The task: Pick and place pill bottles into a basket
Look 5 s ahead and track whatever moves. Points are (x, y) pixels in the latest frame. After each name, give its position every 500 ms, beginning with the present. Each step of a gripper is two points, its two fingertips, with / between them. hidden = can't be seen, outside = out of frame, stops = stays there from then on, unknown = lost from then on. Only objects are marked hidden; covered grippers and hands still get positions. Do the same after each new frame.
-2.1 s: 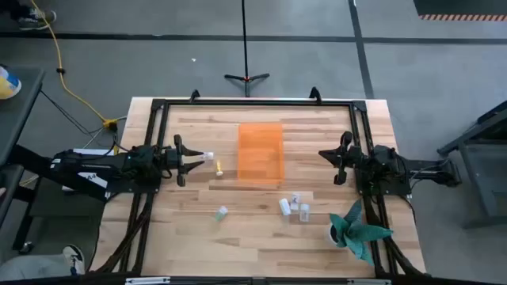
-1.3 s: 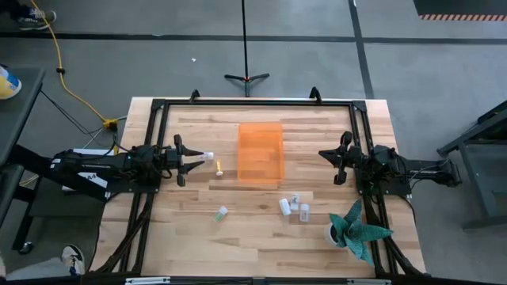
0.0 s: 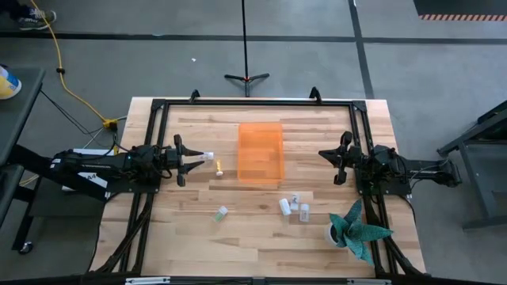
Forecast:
robot's right gripper: (319, 152)/(319, 152) (319, 152)/(319, 152) (319, 152)/(319, 152) (321, 151)/(321, 151) (313, 159)/(313, 150) (300, 161)/(299, 151) (291, 159)/(292, 150) (285, 162)/(292, 157) (287, 189)/(296, 187) (289, 198)/(298, 197) (291, 198)/(300, 196)

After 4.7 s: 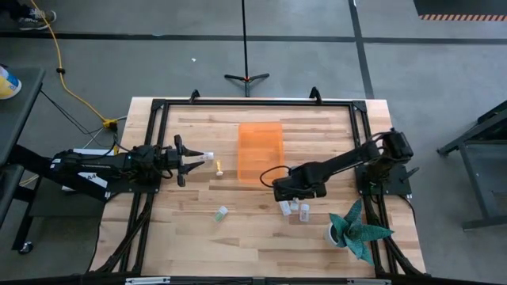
clear labelled pill bottle: (295, 203) (296, 205) (298, 206) (300, 209) stops
robot's right gripper: (290, 198)/(299, 197) (292, 197)/(301, 195) (293, 202)/(302, 200) (296, 205)/(305, 204) (298, 208)/(308, 207) (296, 201)/(305, 200) (290, 199)/(300, 198) (294, 210)/(303, 209) stops

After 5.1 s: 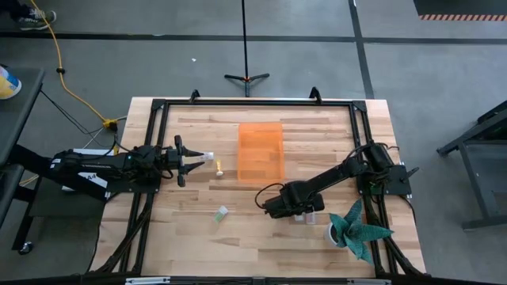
clear labelled pill bottle: (299, 212) hidden hidden hidden (253, 133) (251, 133) (248, 132) (247, 139) (246, 146) (245, 154) (245, 154)
robot's right gripper: (294, 213)/(303, 211) (295, 210)/(302, 209) (279, 189)/(284, 187) (258, 167)/(262, 164) (250, 135)/(254, 132) (242, 134)/(245, 130) (242, 135)/(246, 129) (240, 131)/(245, 124) (248, 179)/(245, 169) (274, 209)/(271, 199) (280, 214)/(277, 205)

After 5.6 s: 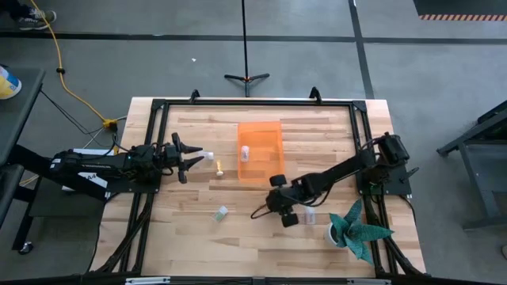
robot's right gripper: (272, 208)/(270, 202) (248, 181)/(247, 175) (246, 141)/(247, 136) (245, 142)/(246, 134) (240, 136)/(245, 126) (268, 167)/(276, 157) (295, 209)/(307, 201) (303, 221)/(314, 214) (303, 216)/(313, 208) (304, 214)/(308, 204) (273, 197)/(277, 192)

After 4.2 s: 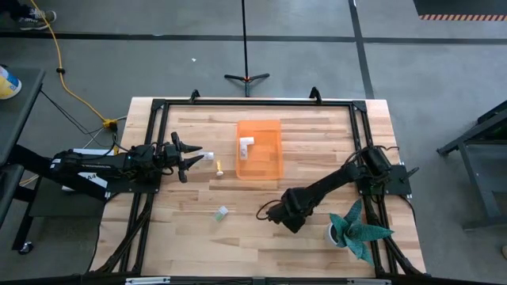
robot's left gripper: (202, 147)/(204, 156) (202, 148)/(204, 157) (202, 148)/(204, 156) (202, 147)/(204, 156) (202, 148)/(204, 156) (202, 148)/(204, 157) (202, 147)/(204, 156) (202, 148)/(204, 156) (202, 147)/(204, 156) (208, 143)/(212, 159) (210, 142)/(215, 154)
robot's right gripper: (303, 214)/(311, 204) (300, 213)/(303, 207) (260, 175)/(263, 169) (261, 140)/(265, 136) (258, 146)/(263, 140) (247, 149)/(253, 138) (277, 167)/(278, 159) (311, 158)/(312, 151) (314, 158)/(315, 151) (313, 153)/(314, 146) (312, 151)/(314, 144)

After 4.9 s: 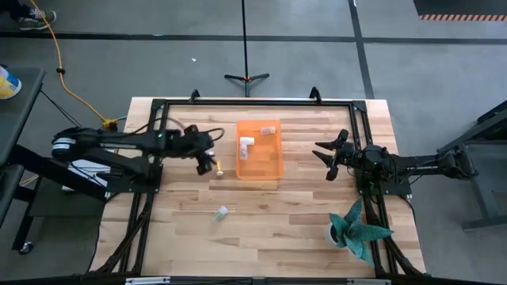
clear white-capped pill bottle: (206, 156) hidden hidden hidden hidden hidden hidden (264, 155) (255, 161) (249, 163) (249, 168)
robot's left gripper: (210, 142)/(215, 155) (208, 144)/(211, 156) (208, 147)/(210, 159) (208, 149)/(210, 161) (210, 152)/(211, 163) (214, 149)/(215, 157) (256, 142)/(254, 151) (274, 154)/(272, 163) (256, 163)/(256, 171) (251, 160)/(252, 170) (237, 153)/(237, 167)

